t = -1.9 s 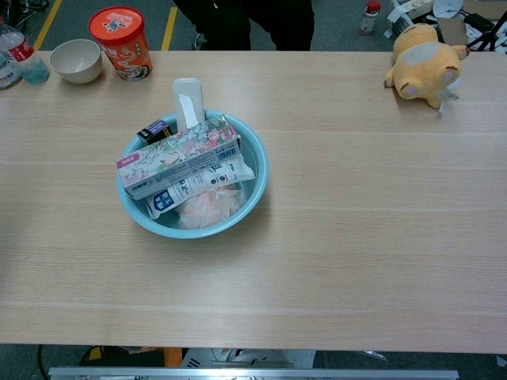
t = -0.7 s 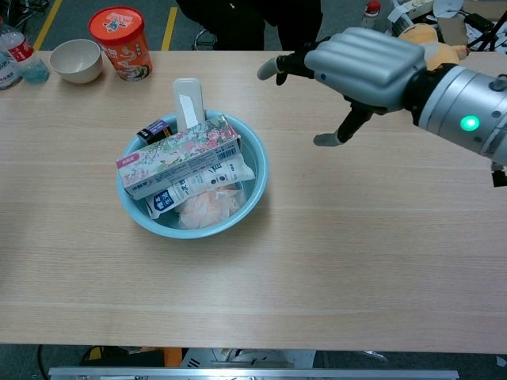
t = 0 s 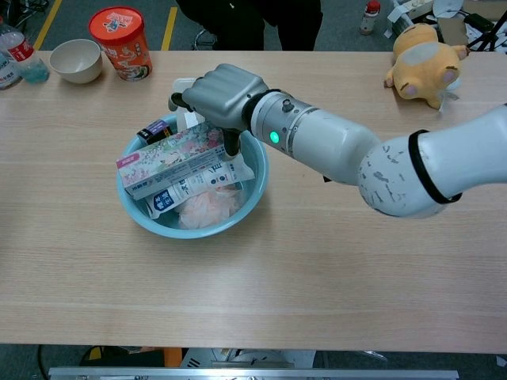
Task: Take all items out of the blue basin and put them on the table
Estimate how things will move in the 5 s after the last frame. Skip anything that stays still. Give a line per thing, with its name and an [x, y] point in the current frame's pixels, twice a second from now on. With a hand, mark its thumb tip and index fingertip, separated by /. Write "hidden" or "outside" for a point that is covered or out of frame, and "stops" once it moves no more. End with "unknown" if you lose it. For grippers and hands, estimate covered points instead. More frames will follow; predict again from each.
floral toothpaste box: [178, 157] [180, 155] [225, 105] [369, 106] [407, 139] [390, 165] stops
left robot hand: outside outside outside outside outside outside [44, 139]/[71, 99] [86, 137]/[110, 95] [126, 137]/[143, 100] [153, 140]/[156, 111] [160, 147]/[162, 118]
right robot hand: [223, 158]/[172, 108] [217, 159]/[182, 123] [263, 114]/[237, 76] [402, 120]/[381, 79] [452, 149]/[418, 93] [454, 150]/[411, 74] outside outside outside outside outside

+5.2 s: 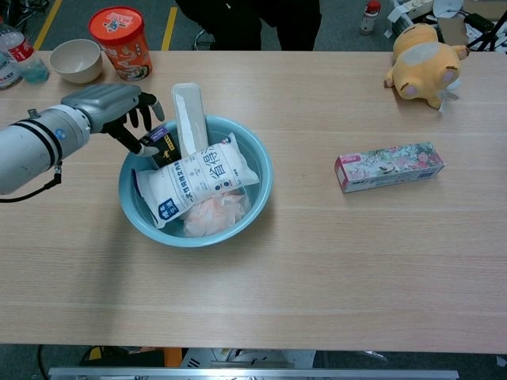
small black box: [166, 154] [163, 154] [163, 154] [164, 158] [164, 160] [164, 160] [161, 151] [140, 124] [89, 95] [82, 116] [87, 133]
left robot hand: [157, 150]/[162, 120] [151, 150]/[163, 116] [154, 154]/[169, 118] [159, 157]/[171, 124] [160, 159]/[169, 131] [161, 160]/[168, 136] [156, 150]/[162, 127] [131, 119]/[136, 94] [81, 89]/[83, 66] [78, 102]/[83, 71] [87, 98]/[100, 48]

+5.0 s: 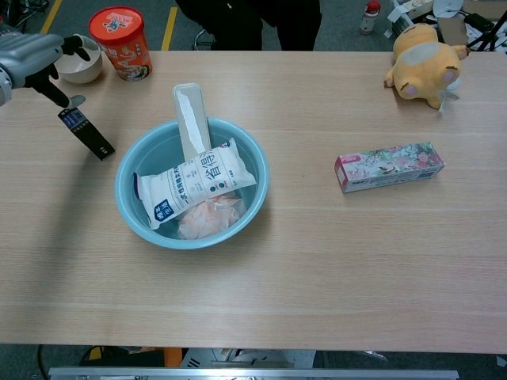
long white case: [194, 135] [194, 135] [194, 135] [194, 135] [194, 135] [190, 133] [184, 117] [154, 71] [124, 65] [135, 111] [147, 129]
left robot hand: [84, 98]/[97, 48] [129, 99]/[146, 48] [166, 108]/[187, 66] [177, 110]/[195, 73] [190, 113]/[205, 89] [186, 112]/[196, 98] [173, 93]/[181, 81] [134, 45]/[140, 32] [102, 42]/[107, 31] [109, 74]/[118, 51] [118, 104]/[136, 62]

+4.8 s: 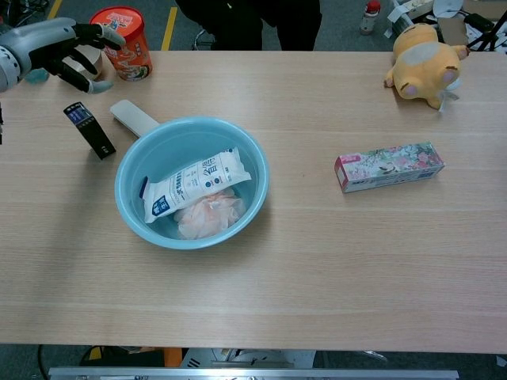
white wet wipes pack: [195, 183] [195, 183] [195, 183] [195, 183] [195, 183] [194, 183] [183, 173] stops
pink bath pouf: [209, 214] [209, 214] [209, 214] [209, 214] [209, 214] [209, 214] [193, 204] [189, 202] stops
blue plastic basin: [192, 183] [192, 183] [192, 183] [192, 183] [192, 183] [192, 183] [183, 173] [181, 170] stops
left robot hand: [112, 84]/[124, 44] [130, 145]/[162, 100] [169, 183]/[204, 139] [177, 206]/[215, 150] [186, 212]/[224, 154] [183, 210]/[221, 158] [164, 195]/[202, 146] [166, 197]/[202, 149] [174, 191]/[207, 147] [171, 195]/[203, 154] [172, 191]/[200, 155]

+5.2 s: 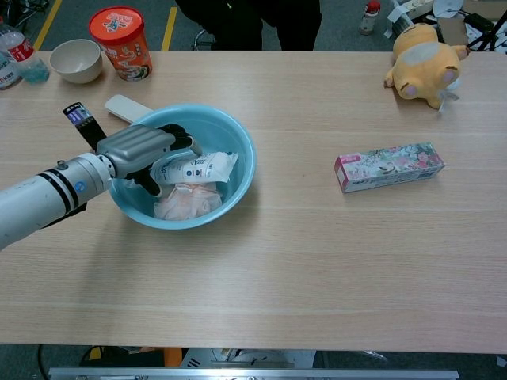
white wet wipes pack: [181, 169] [181, 166] [187, 158] [191, 155] [185, 140] [170, 94] [170, 71] [185, 84] [190, 86] stops
pink bath pouf: [188, 199] [186, 194] [188, 190] [193, 188] stops
blue plastic basin: [181, 166] [181, 163] [187, 159] [193, 158] stops
left robot hand: [173, 188]/[200, 154] [170, 180]/[193, 155] [178, 169]/[194, 146] [185, 163]/[196, 142] [179, 146]/[186, 124] [163, 102]/[168, 75] [154, 77]/[162, 46] [152, 86]/[169, 47] [156, 137]/[183, 106] [173, 179]/[206, 148] [182, 192]/[215, 163]

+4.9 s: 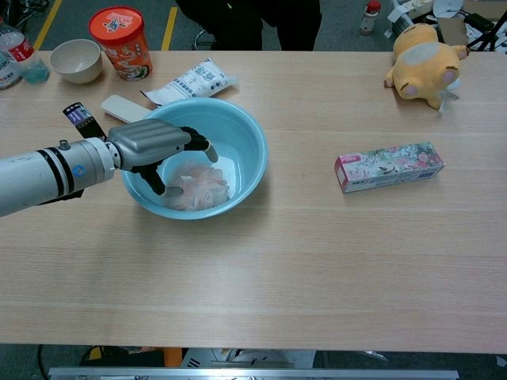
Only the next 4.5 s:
pink bath pouf: [194, 186] [195, 187] [190, 197] [181, 173] [172, 109] [172, 67] [236, 68] [299, 87] [294, 85] [294, 85]
blue plastic basin: [194, 158] [194, 158] [189, 168] stops
left robot hand: [181, 191]/[215, 161] [185, 203]/[215, 176] [193, 199]/[206, 188] [188, 162]/[196, 151] [172, 93]/[179, 77] [151, 56]/[160, 30] [133, 77]/[143, 20] [81, 104]/[96, 55] outside outside

